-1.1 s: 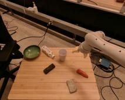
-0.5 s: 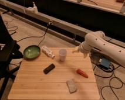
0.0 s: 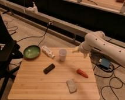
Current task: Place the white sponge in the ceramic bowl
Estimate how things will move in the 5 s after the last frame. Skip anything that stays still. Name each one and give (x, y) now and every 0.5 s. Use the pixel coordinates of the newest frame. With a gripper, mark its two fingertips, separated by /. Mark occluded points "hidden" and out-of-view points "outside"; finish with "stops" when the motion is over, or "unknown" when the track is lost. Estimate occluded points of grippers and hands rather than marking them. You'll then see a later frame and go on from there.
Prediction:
white sponge: (72, 86) (72, 86) (72, 86) (72, 86) (72, 86) (72, 86) (72, 86) (72, 86) (72, 86) (71, 84) (69, 74)
robot's right gripper: (75, 53)/(86, 57) (74, 53)/(85, 57) (74, 53)/(85, 57) (71, 58)/(82, 60) (68, 69)/(80, 68) (67, 72)/(79, 70) (67, 75)/(79, 74) (66, 81)/(77, 80) (65, 85)/(75, 84) (71, 81)/(73, 81) (69, 71)/(70, 71)

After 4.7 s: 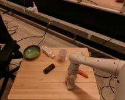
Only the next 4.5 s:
white sponge: (71, 83) (68, 68) (64, 60) (61, 54) (52, 47) (42, 44) (37, 45) (34, 45) (31, 46) (31, 47)
robot's right gripper: (71, 80)/(72, 80) (68, 64)/(69, 64) (63, 53)/(64, 53) (63, 52)/(64, 52) (52, 43)/(54, 43) (40, 41)/(41, 42) (39, 42)/(41, 42) (35, 42)/(36, 42) (29, 43)/(35, 43) (28, 44)/(37, 45)

